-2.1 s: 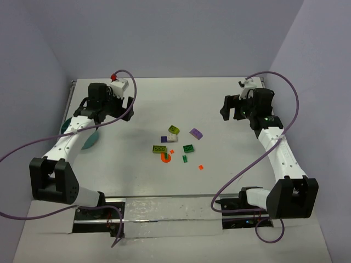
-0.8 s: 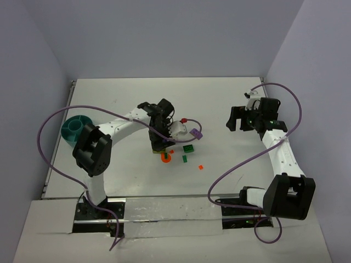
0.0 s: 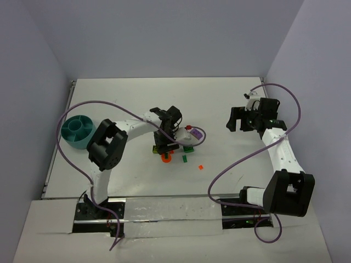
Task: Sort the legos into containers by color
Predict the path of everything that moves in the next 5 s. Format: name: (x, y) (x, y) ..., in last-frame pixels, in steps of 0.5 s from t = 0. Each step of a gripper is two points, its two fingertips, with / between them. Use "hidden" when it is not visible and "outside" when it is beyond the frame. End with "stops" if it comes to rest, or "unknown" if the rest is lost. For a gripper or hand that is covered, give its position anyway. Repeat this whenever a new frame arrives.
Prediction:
long lime green brick: (160, 149) (160, 149) (154, 142) (124, 108) (87, 126) (78, 120) (73, 119) (73, 121) (72, 121) hidden hidden
robot's left gripper: (159, 143)/(162, 154) (162, 147)/(163, 155) (162, 147)/(163, 152) (121, 102)/(126, 106) (80, 123)/(87, 122) (69, 113)/(75, 113) (68, 116)/(73, 115) (67, 118)/(73, 117) (66, 117)/(73, 116) (66, 112)/(84, 112) (144, 97)/(151, 109)

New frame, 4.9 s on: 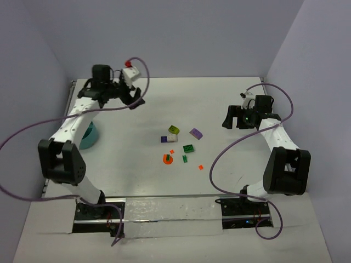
small lime green brick: (174, 130) (174, 130) (174, 130) (174, 130) (174, 130) (155, 109) (89, 104) (75, 116) (77, 123) hidden (76, 125)
robot's left gripper: (136, 90)/(145, 102) (160, 107)/(160, 120) (171, 119)/(167, 131) (176, 126)/(172, 134) (176, 131)/(174, 135) (155, 102)/(156, 107) (88, 104)/(93, 105) (73, 111)/(79, 110) (73, 117)/(78, 117) (70, 120)/(79, 120) (73, 112)/(84, 113)
robot's right gripper: (223, 125)/(238, 125) (224, 125)/(239, 125) (225, 127)/(239, 127) (225, 127)/(239, 127) (225, 127)/(240, 127) (224, 126)/(239, 126) (211, 127)/(226, 123) (212, 128)/(226, 125) stops

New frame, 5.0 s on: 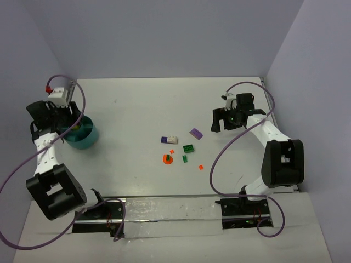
white brick: (172, 140) (172, 140) (172, 140) (172, 140) (172, 140) (172, 139) (159, 112) (159, 114) (159, 114) stops
dark blue flat plate: (168, 140) (168, 140) (168, 140) (168, 140) (168, 140) (168, 140) (158, 118) (160, 121) (160, 121) (162, 123) (162, 123)
robot's left gripper: (73, 112)/(84, 113) (143, 120)/(147, 126) (166, 126)/(166, 135) (173, 134)/(171, 143) (175, 133)/(175, 142) (174, 137)/(174, 142) (167, 113)/(169, 116) (161, 111)/(161, 113) (162, 112)/(161, 114) stops
robot's right gripper: (212, 129)/(226, 126) (211, 130)/(226, 126) (212, 130)/(226, 127) (212, 130)/(226, 127) (212, 130)/(226, 127) (212, 130)/(226, 127) (205, 122)/(216, 116) (176, 127)/(179, 117) (165, 126)/(167, 117) (161, 124)/(162, 117) (161, 124)/(162, 120)

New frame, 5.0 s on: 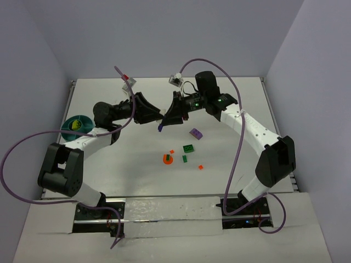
white brick: (161, 115) (138, 105) (98, 104) (86, 130) hidden hidden (86, 135) (87, 136) hidden hidden hidden
dark blue flat plate: (162, 123) (163, 126) (165, 127) (167, 128) (167, 129) (166, 129) (166, 129) (163, 134) (159, 133) (157, 119) (155, 115)
robot's left gripper: (164, 114)/(163, 116) (142, 101)/(142, 102) (97, 103)/(101, 104) (83, 127)/(89, 130) (77, 129)/(82, 132) (76, 128)/(82, 132) (78, 126)/(85, 131) (101, 112)/(107, 120) (132, 128)/(135, 136) (145, 119)/(150, 127) (151, 115)/(157, 122)
robot's right gripper: (161, 124)/(162, 120) (162, 127)/(163, 124) (164, 128)/(166, 124) (165, 129)/(167, 125) (165, 130)/(167, 127) (165, 130)/(167, 127) (165, 130)/(166, 127) (163, 133)/(163, 130) (158, 133)/(158, 134) (159, 113)/(159, 117) (157, 111)/(156, 116)

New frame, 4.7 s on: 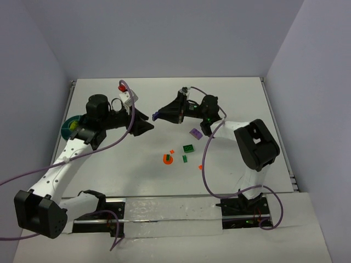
dark blue flat plate: (156, 116) (154, 114) (139, 108) hidden hidden hidden hidden hidden hidden (89, 123) (89, 123)
robot's left gripper: (149, 118)/(154, 126) (152, 114)/(156, 119) (144, 113)/(145, 113) (90, 108)/(90, 109) (75, 107)/(76, 107) (78, 109)/(78, 111) (78, 113)/(78, 115) (78, 114)/(77, 117) (82, 109)/(80, 116) (97, 76)/(101, 91) (106, 88)/(113, 102)
robot's right gripper: (158, 111)/(158, 116) (156, 111)/(155, 117) (157, 107)/(157, 121) (174, 100)/(179, 108) (176, 107)/(184, 111) (177, 106)/(185, 111) (177, 106)/(185, 111) (178, 106)/(186, 112) (179, 108)/(188, 113) (184, 120)/(198, 116) (191, 132)/(202, 126)

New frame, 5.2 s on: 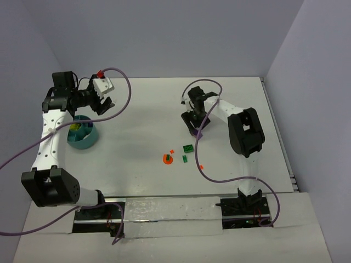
purple brick: (196, 134) (191, 137) (165, 127) (157, 138) (157, 138) (157, 138) (148, 135) (108, 115) hidden hidden hidden
robot's left gripper: (108, 91)/(115, 104) (112, 100)/(119, 109) (136, 112)/(138, 125) (149, 120)/(147, 135) (155, 130)/(152, 143) (155, 134)/(154, 137) (147, 132)/(146, 135) (99, 113)/(100, 115) (76, 98)/(76, 101) (76, 107)/(76, 109) (80, 117)/(80, 120)
robot's right gripper: (191, 134)/(201, 129) (187, 136)/(192, 134) (162, 126)/(162, 126) (155, 136)/(155, 136) (155, 135)/(154, 136) (153, 137)/(153, 137) (153, 135)/(153, 138) (161, 125)/(164, 128) (162, 123)/(166, 126) stops

